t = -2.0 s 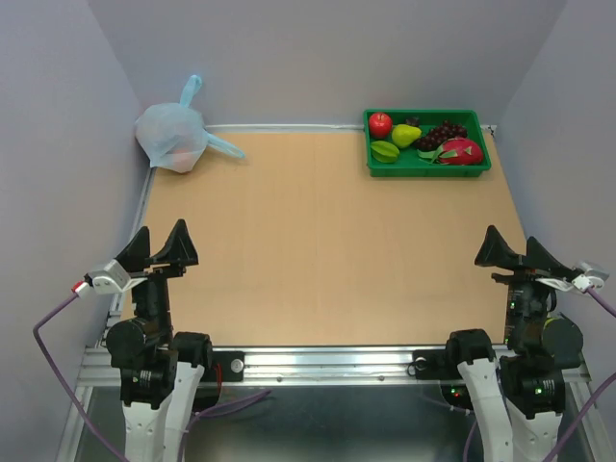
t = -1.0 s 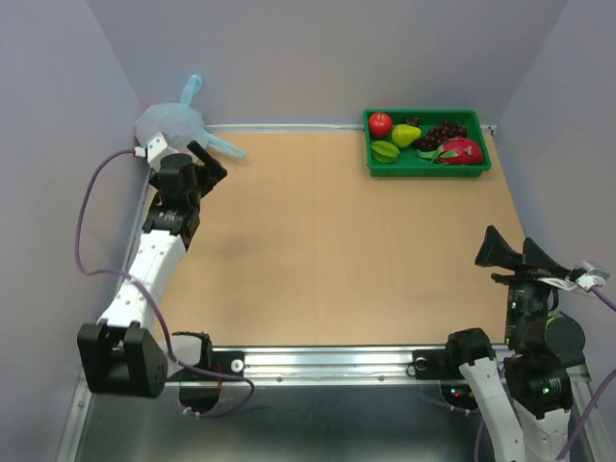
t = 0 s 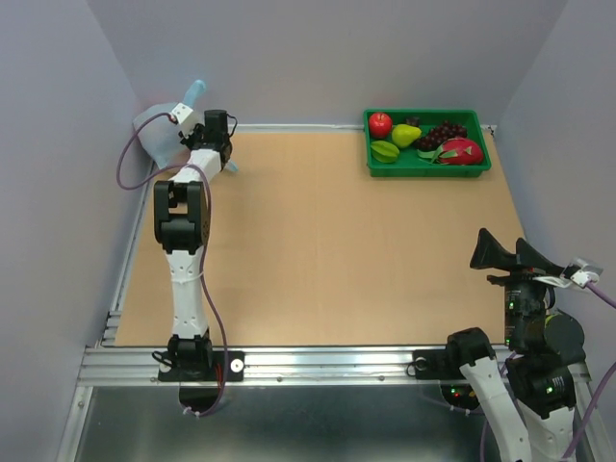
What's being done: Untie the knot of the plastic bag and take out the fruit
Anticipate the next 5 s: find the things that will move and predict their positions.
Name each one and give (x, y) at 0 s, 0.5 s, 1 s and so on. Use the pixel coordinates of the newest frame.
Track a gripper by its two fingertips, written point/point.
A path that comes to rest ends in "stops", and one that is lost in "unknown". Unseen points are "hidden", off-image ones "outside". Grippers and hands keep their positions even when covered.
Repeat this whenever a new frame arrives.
light blue plastic bag: (171, 135) (203, 138) (319, 210) (311, 258) (308, 257) (305, 257) (302, 258) (302, 259) (314, 246) (307, 258) (309, 265)
robot's left gripper: (191, 147)/(191, 147) (217, 131)/(217, 131) (304, 190)/(304, 190) (291, 270)/(291, 270) (289, 268)/(289, 268) (285, 271)/(285, 271) (282, 272)/(282, 272) (277, 268)/(277, 268) (257, 247)/(257, 247) (241, 232)/(264, 221) (276, 259)/(301, 252)
robot's right gripper: (479, 226)/(513, 234) (478, 227)/(512, 233) (448, 220)/(483, 219) (379, 228)/(406, 226) (319, 269)/(342, 256) (312, 254)/(334, 244) (302, 253)/(323, 243) (326, 250)/(326, 250) (382, 231)/(382, 231) (356, 246)/(380, 238) (336, 251)/(356, 235)

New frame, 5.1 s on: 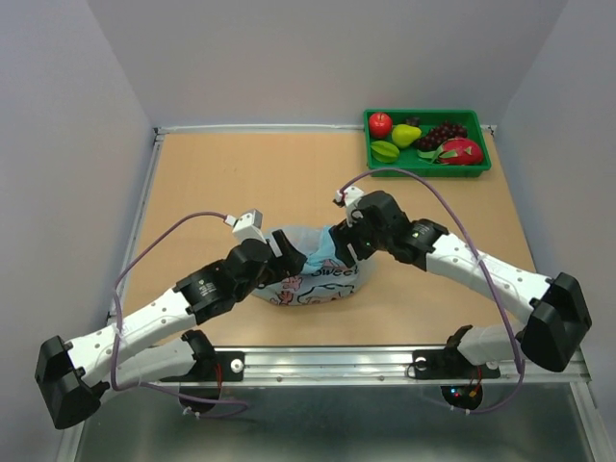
light blue plastic bag: (310, 267) (305, 269) (306, 269) (309, 262) (299, 246) (301, 246) (299, 245) (299, 245) (303, 234) (319, 213) (314, 217)
robot's left gripper: (279, 263)/(304, 256) (283, 281)/(308, 270) (292, 267)/(293, 267) (244, 229)/(244, 229) (243, 201)/(243, 201) (243, 205)/(243, 205) (240, 204)/(240, 204) (239, 204)/(239, 204) (232, 191)/(237, 190) (228, 216)/(255, 204) (256, 223)/(276, 205)
robot's right gripper: (334, 257)/(351, 242) (333, 261)/(333, 261) (335, 264)/(335, 264) (372, 243)/(372, 243) (351, 237)/(375, 226) (314, 224)/(337, 207) (312, 227)/(333, 208) (322, 217)/(341, 202) (331, 181)/(331, 181) (327, 201)/(327, 201) (320, 206)/(320, 206)

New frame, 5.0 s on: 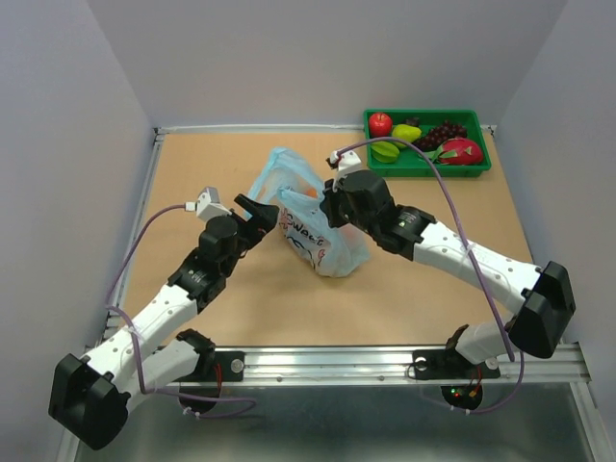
light blue plastic bag: (314, 217) (316, 219) (319, 223) (318, 224) (311, 224) (309, 223) (307, 223) (303, 222) (300, 219) (299, 221) (300, 224)
pale orange round fruit: (310, 195) (310, 198) (312, 202) (312, 202) (299, 202) (300, 206) (300, 209) stops
robot's left gripper: (256, 224)/(276, 207) (268, 218)/(285, 198) (264, 207)/(277, 188) (278, 210)/(282, 206) (223, 146)/(223, 146) (208, 165)/(208, 165) (218, 164)/(218, 164) (212, 163)/(212, 163) (190, 172)/(225, 159) (245, 231)/(272, 216) (259, 227)/(281, 208)
robot's right gripper: (320, 205)/(320, 205) (324, 213)/(324, 213) (331, 219)/(331, 219) (331, 219)/(331, 219) (350, 214)/(350, 214) (344, 222)/(367, 213) (294, 189)/(320, 168) (298, 186)/(300, 184) (300, 179)/(300, 179) (296, 184)/(296, 184) (295, 190)/(295, 190)

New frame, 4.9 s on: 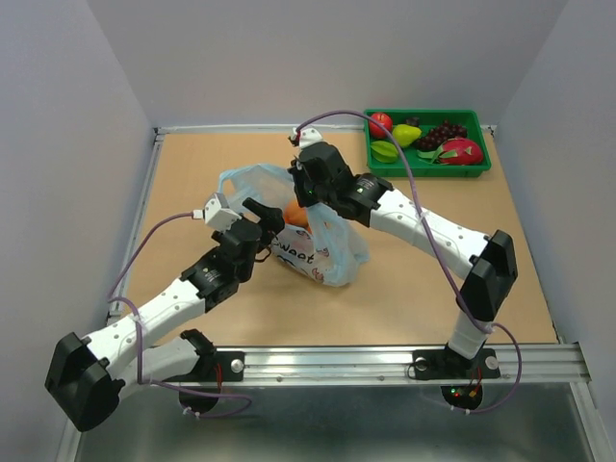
light blue plastic bag: (299, 223) (302, 226) (295, 213) (294, 207) (285, 217) (277, 227) (276, 231) (299, 244) (296, 242) (293, 240) (294, 253)
small orange tangerine: (279, 222) (279, 223) (271, 210) hidden (268, 212) (270, 213) (269, 215) hidden (273, 222) (274, 220) (276, 228)
pale orange round fruit: (297, 214) (299, 213) (295, 204) (291, 201) hidden (294, 206) hidden (310, 220) (302, 212) (299, 208) hidden
red-orange fruit: (312, 232) (311, 235) hidden hidden hidden hidden hidden (303, 240) stops
robot's left gripper: (257, 228)/(278, 209) (260, 222)/(260, 222) (227, 205)/(227, 205) (236, 186)/(236, 186) (239, 194)/(239, 194) (244, 210)/(244, 210) (242, 215)/(242, 215) (242, 218)/(242, 218) (247, 218)/(247, 218) (247, 218)/(247, 218) (250, 211)/(250, 211)
robot's right gripper: (295, 189)/(295, 189) (308, 185)/(308, 185) (326, 168)/(346, 164) (292, 184)/(313, 169) (298, 298)/(300, 296) (283, 287)/(298, 272) (270, 238)/(284, 228) (337, 255)/(353, 249) (302, 246)/(322, 236) (303, 250)/(303, 250) (303, 314)/(303, 314)

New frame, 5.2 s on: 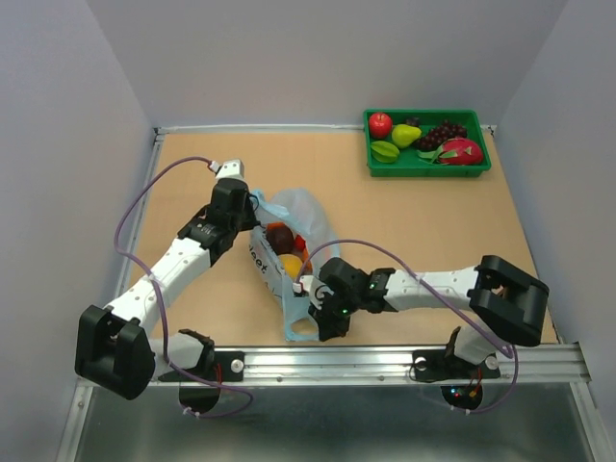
yellow peach: (290, 267) (291, 269) (290, 271) (287, 275) (281, 262) (274, 232) (311, 177) hidden (407, 152) stops
red-orange fruit: (301, 244) (305, 239) hidden hidden (301, 223) (302, 234) stops
robot's left gripper: (251, 212)/(251, 212) (252, 217)/(252, 217) (254, 218)/(254, 218) (254, 222)/(254, 222) (242, 221)/(242, 221) (217, 210)/(217, 210) (230, 214)/(230, 214) (231, 214)/(231, 214) (230, 214)/(230, 214) (231, 214)/(231, 214) (236, 214)/(236, 214)
robot's right gripper: (319, 342)/(319, 342) (300, 323)/(305, 300) (276, 274)/(292, 257) (270, 277)/(293, 260) (278, 275)/(300, 259) (256, 247)/(276, 227) (276, 202)/(299, 177) (385, 136)/(413, 137) (404, 137)/(428, 143) (400, 133)/(429, 138) (331, 175)/(356, 162)

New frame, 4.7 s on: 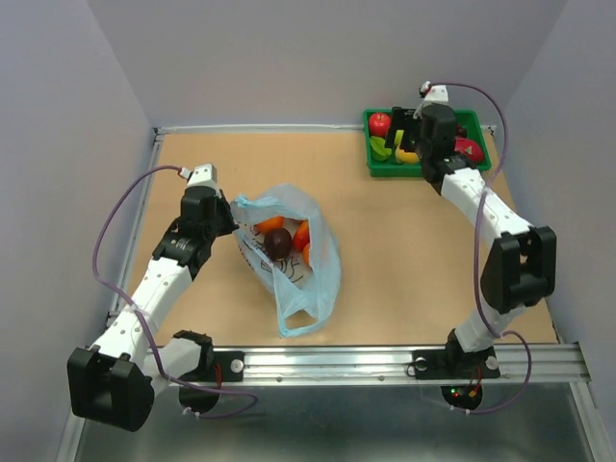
light blue plastic bag: (292, 254) (294, 256) (292, 263) (290, 262) (290, 261) (293, 260) (299, 260) (302, 255) stops
dark maroon round fruit: (277, 244) (277, 244) (276, 245) (275, 246) (273, 247) (272, 249) (281, 252) (294, 257) (345, 199) hidden hidden
bright orange fruit: (313, 254) (313, 255) hidden (314, 258) hidden hidden hidden hidden (329, 255) stops
robot's left gripper: (232, 214)/(232, 214) (240, 214)/(240, 214) (247, 224)/(247, 224) (247, 224)/(247, 224) (248, 224)/(248, 224) (251, 225)/(251, 225) (249, 225)/(249, 225) (242, 222)/(242, 222) stops
robot's right gripper: (386, 132)/(416, 132) (302, 220)/(321, 201) (285, 260)/(298, 247) (278, 243)/(297, 233) (264, 246)/(286, 235) (260, 248)/(286, 237) (269, 252)/(291, 243) (283, 270)/(301, 254) (309, 230)/(332, 213) (400, 146)/(426, 150) (415, 140)/(437, 149)

